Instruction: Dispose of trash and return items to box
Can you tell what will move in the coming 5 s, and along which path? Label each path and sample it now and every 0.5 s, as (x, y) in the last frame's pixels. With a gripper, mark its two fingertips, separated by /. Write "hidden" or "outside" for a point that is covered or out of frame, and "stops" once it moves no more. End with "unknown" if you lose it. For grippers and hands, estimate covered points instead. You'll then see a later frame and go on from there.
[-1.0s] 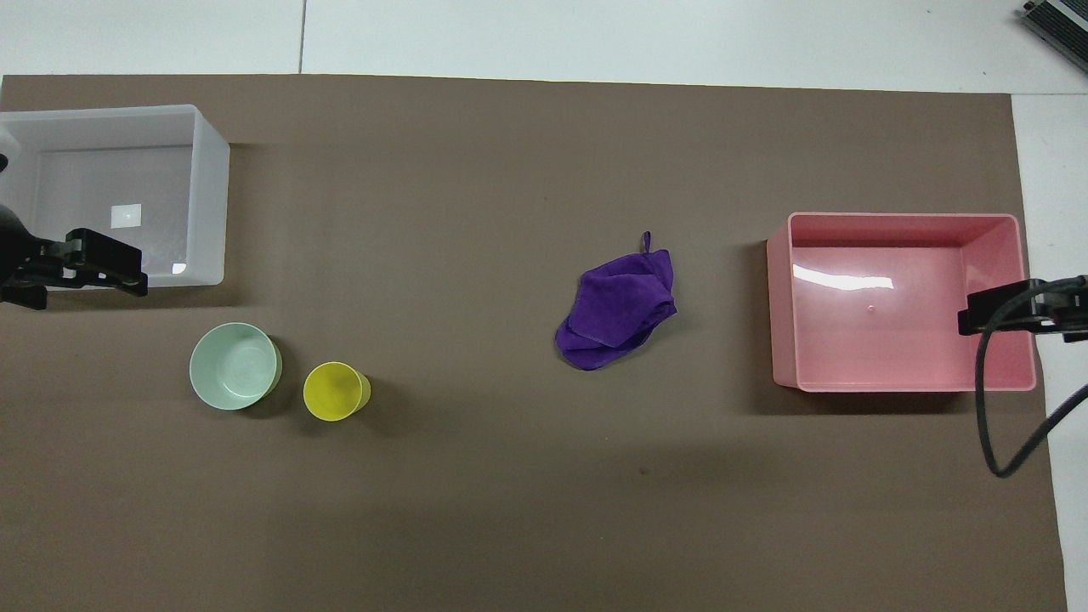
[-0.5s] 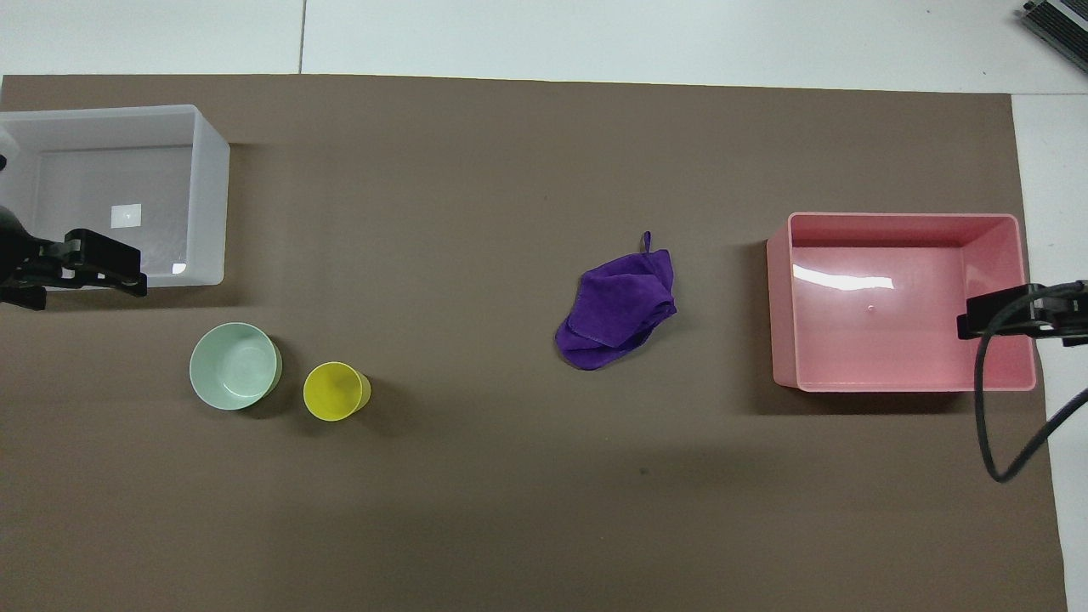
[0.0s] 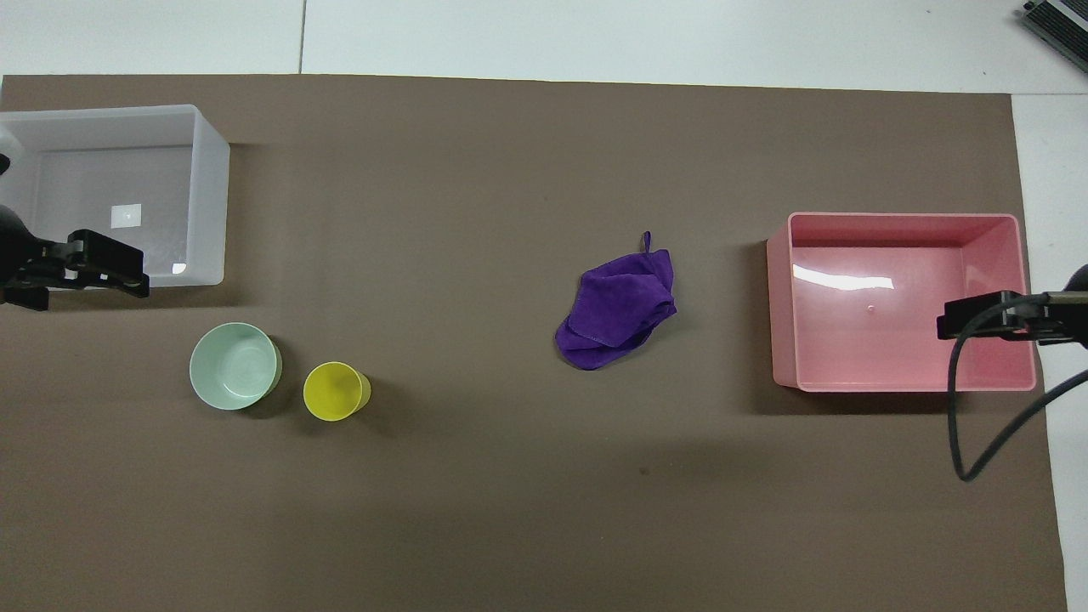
pale green bowl: (235, 365) (235, 365) (235, 365) (236, 365) (222, 357) (169, 319) (101, 248) (120, 235) (122, 218) (133, 212) (134, 219)
purple cloth: (617, 308) (617, 308) (617, 308) (617, 308) (618, 311) (660, 300) (775, 265) (886, 263) (863, 316) (859, 324) (860, 326)
robot's left gripper: (141, 288)/(47, 301) (166, 335)/(80, 349) (182, 366)/(116, 383) (233, 380)/(179, 394) (219, 381)/(210, 383) (120, 342)/(118, 343) (58, 271)/(56, 272) (94, 257)/(92, 258) (97, 237)/(96, 237) (106, 234)/(95, 240) (86, 217)/(28, 244)
robot's right gripper: (1036, 331)/(941, 325) (833, 285)/(753, 288) (689, 267)/(626, 271) (640, 289)/(615, 291) (637, 294)/(635, 294) (667, 273)/(665, 273) (807, 230)/(804, 230) (944, 230)/(941, 230) (900, 295)/(897, 295) (915, 300)/(876, 299) (929, 277)/(852, 270)

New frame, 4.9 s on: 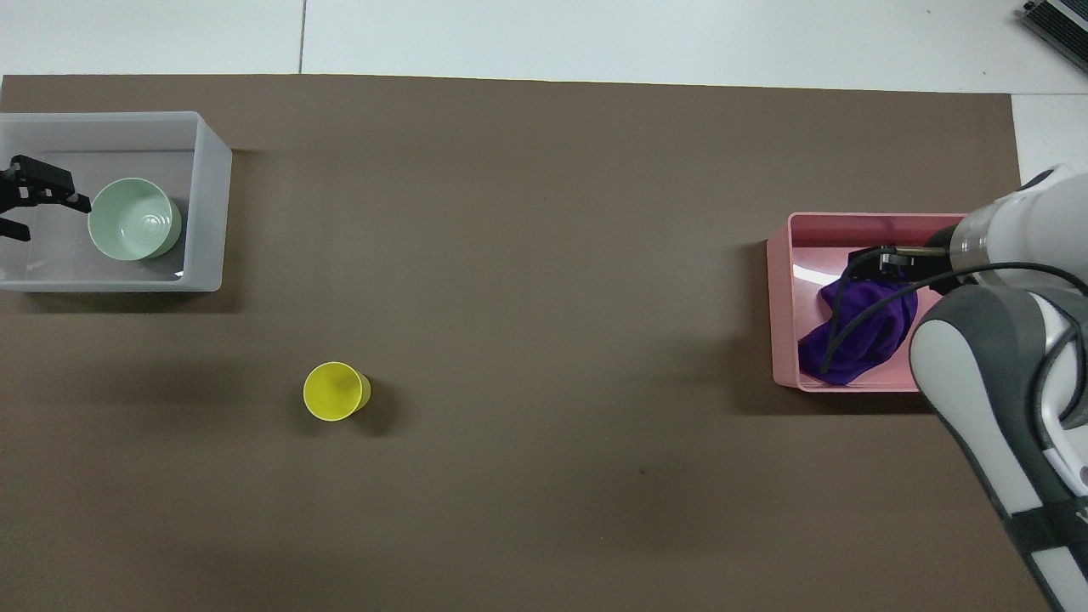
yellow cup: (337, 391) (337, 391) (337, 391) (337, 395) (312, 394) (212, 324) (99, 233) (110, 218) (120, 226) stops
robot's left gripper: (86, 208)/(34, 233) (132, 303)/(61, 324) (304, 412)/(240, 423) (325, 409)/(284, 419) (310, 406)/(307, 407) (170, 346)/(168, 347) (55, 236)/(53, 238) (84, 243)/(82, 244) (103, 232)/(83, 247) (64, 200)/(1, 241) (100, 279)/(14, 303)
robot's right gripper: (932, 280)/(857, 273) (992, 283)/(899, 273) (1068, 308)/(964, 298) (1062, 317)/(960, 309) (1069, 317)/(966, 309) (1061, 317)/(960, 310) (1056, 319)/(955, 312) stops

